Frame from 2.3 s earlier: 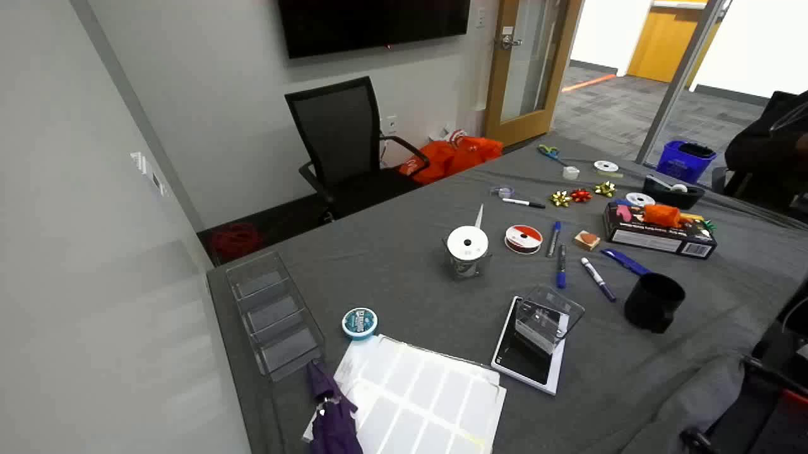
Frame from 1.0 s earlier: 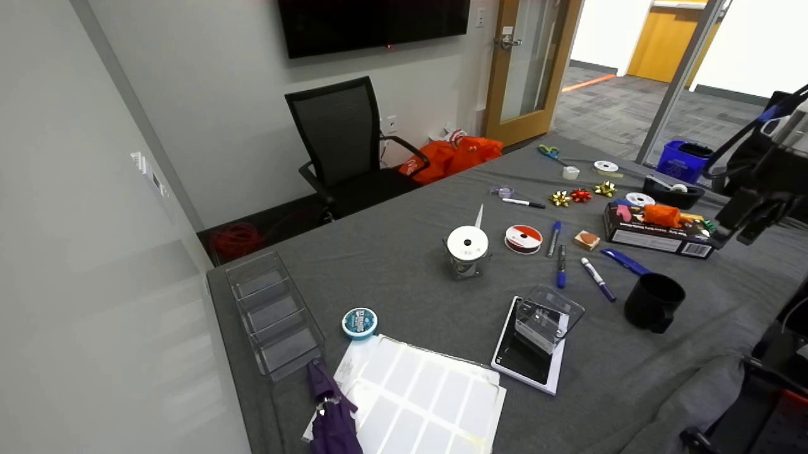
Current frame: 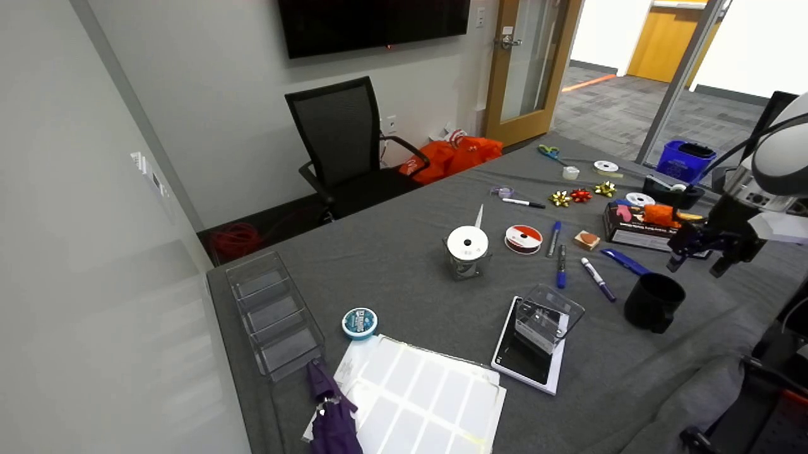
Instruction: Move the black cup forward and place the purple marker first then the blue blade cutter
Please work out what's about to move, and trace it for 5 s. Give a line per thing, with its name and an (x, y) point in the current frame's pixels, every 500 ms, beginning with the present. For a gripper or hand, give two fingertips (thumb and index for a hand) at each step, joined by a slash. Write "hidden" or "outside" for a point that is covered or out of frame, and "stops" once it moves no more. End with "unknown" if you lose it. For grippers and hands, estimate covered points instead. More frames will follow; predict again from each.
black cup: (654, 303) (654, 303) (654, 302) (653, 300) (654, 297) (665, 293) (647, 273) (615, 245) (574, 220) (550, 214) (548, 229)
gripper: (713, 272)/(674, 268) (714, 282)/(674, 282) (710, 286)/(671, 287) (693, 289)/(672, 290) (680, 289)/(676, 289) (686, 285)/(684, 286) (688, 267)/(686, 267) (648, 239)/(645, 238) (591, 201)/(588, 200) (571, 210)/(568, 209) (557, 220)/(554, 219)

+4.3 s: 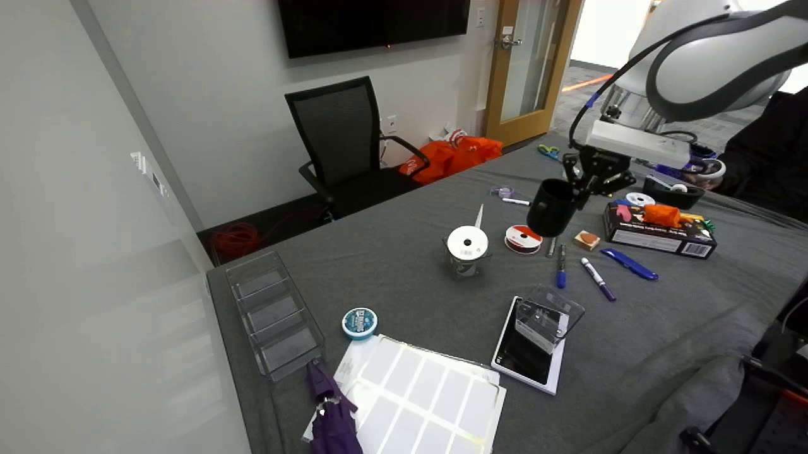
black cup: (552, 207) (549, 222) (546, 237) (546, 248) (547, 255) stops
operator's hand: (710, 168)/(696, 175) outside outside outside (740, 178)/(720, 183) (780, 158)/(759, 165) (767, 174)/(749, 179) outside outside (775, 138)/(760, 146) (782, 140)/(760, 148)
gripper: (579, 205)/(576, 204) (559, 212)/(557, 211) (562, 233)/(559, 232) (570, 249)/(567, 248) (575, 246)/(555, 239) (609, 233)/(569, 222) (665, 212)/(624, 214) (654, 209)/(623, 218) (652, 211)/(622, 220) (636, 239)/(606, 245) (621, 253)/(594, 259)

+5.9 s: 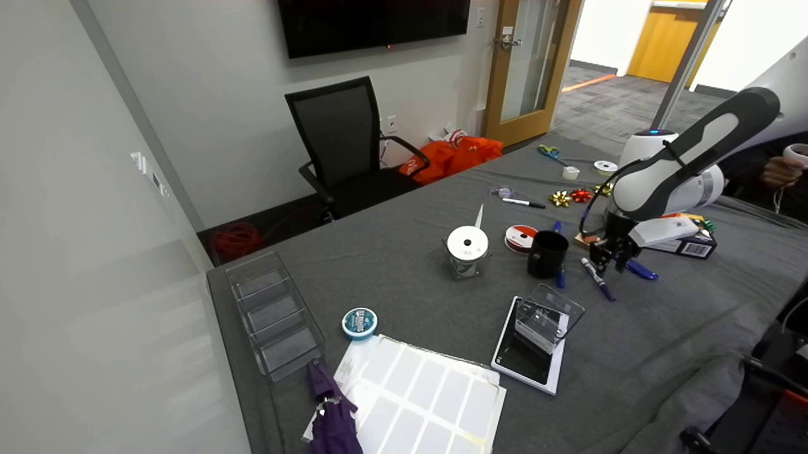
gripper: (618, 270)/(601, 274) (616, 274)/(598, 280) (611, 278)/(597, 282) (603, 277)/(602, 278) (605, 276)/(598, 278) (606, 278)/(597, 281) (604, 278)/(599, 280) (607, 264)/(602, 265) (610, 259)/(601, 262) (621, 265)/(598, 272) (619, 272)/(599, 279)

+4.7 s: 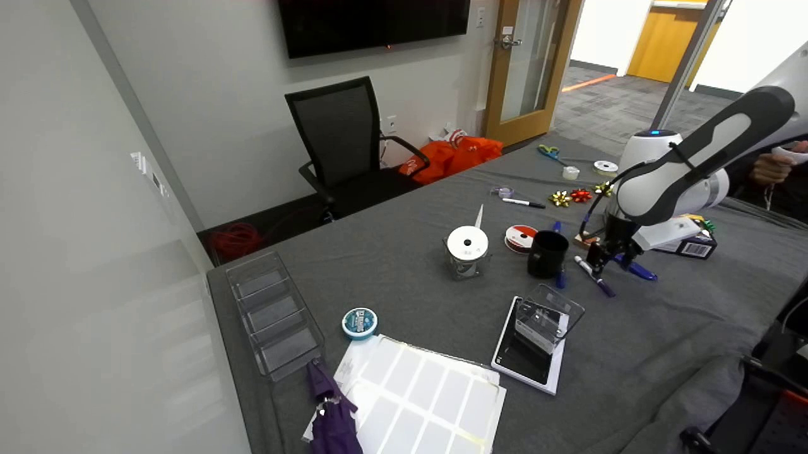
purple marker: (595, 276) (595, 276) (594, 276) (594, 275) (598, 271) (614, 263) (606, 259) (580, 248) (566, 237) (563, 237) (557, 241)
operator's hand: (787, 151)/(769, 159) (783, 153)/(764, 162) (780, 155)/(760, 164) (783, 153)/(765, 160) (794, 144)/(779, 149) (785, 129)/(773, 134) (746, 117)/(733, 125) (720, 115)/(704, 124) (716, 117)/(697, 124) (711, 119)/(692, 125) (713, 123)/(694, 129)
gripper: (622, 268)/(597, 276) (615, 275)/(599, 281) (608, 278)/(592, 283) (600, 282)/(594, 283) (605, 275)/(600, 277) (624, 267)/(618, 269) (624, 268)/(618, 270) (581, 250)/(573, 250) (581, 250)/(573, 250) (575, 245)/(567, 244) (562, 246)/(555, 246)

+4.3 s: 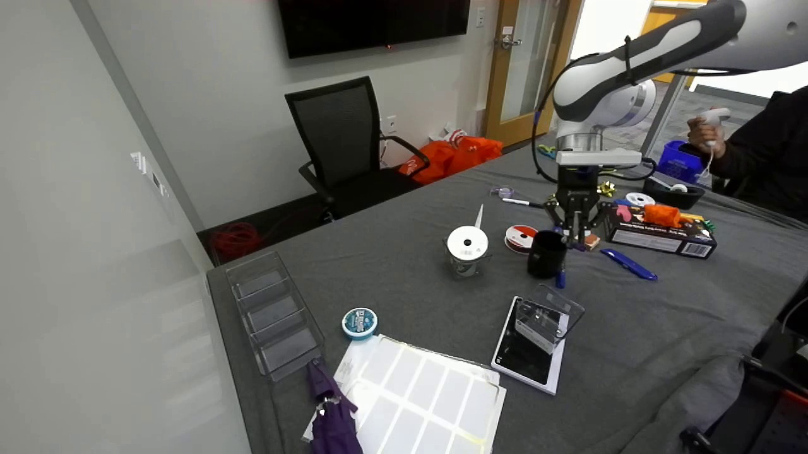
purple marker: (566, 236) (559, 240) (553, 244) (550, 247) stops
operator's hand: (711, 117)/(692, 124) (712, 121)/(693, 127) (714, 126)/(695, 131) (734, 121)/(716, 127) (768, 111)/(750, 117) (795, 119)/(780, 126) (805, 138)/(792, 147) (804, 150)/(792, 159) (804, 158)/(790, 165) stops
gripper: (580, 249)/(572, 248) (565, 243)/(557, 242) (559, 251)/(551, 250) (569, 246)/(541, 245) (589, 217)/(552, 218) (609, 205)/(578, 210) (634, 224)/(614, 234) (644, 242)/(631, 256) (644, 253)/(629, 268) stops

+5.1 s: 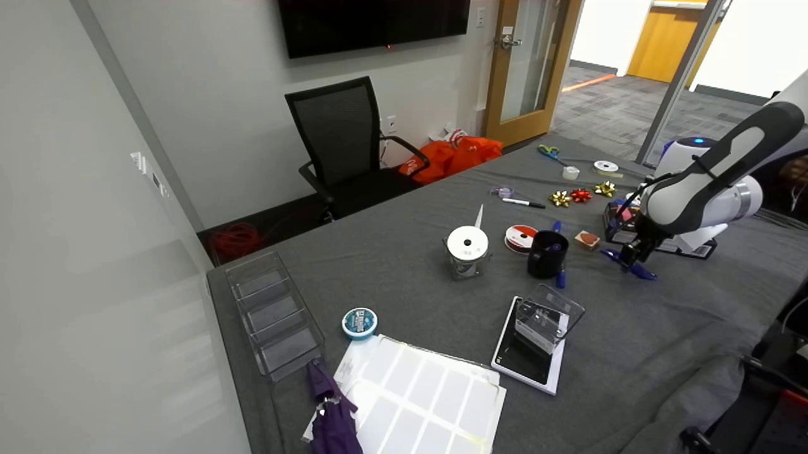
blue blade cutter: (630, 264) (629, 262) (627, 261) (627, 261) (627, 261) (627, 261) (624, 261) (625, 257) (630, 251) (625, 247) (610, 254)
operator's hand: (804, 161)/(792, 168) (804, 160)/(792, 166) (804, 159)/(792, 165) (805, 158)/(794, 164) (805, 159)/(794, 165) (804, 161)/(791, 168) (804, 161)/(791, 167) (805, 152)/(793, 158) (805, 139)/(795, 144) (798, 127)/(784, 132) outside
gripper: (640, 259)/(625, 270) (635, 260)/(628, 264) (631, 260)/(631, 260) (637, 256)/(628, 262) (648, 250)/(628, 262) (647, 253)/(626, 265) (635, 263)/(624, 268) (633, 262)/(625, 266) (641, 253)/(632, 258) (637, 250)/(628, 254) (623, 257)/(612, 260)

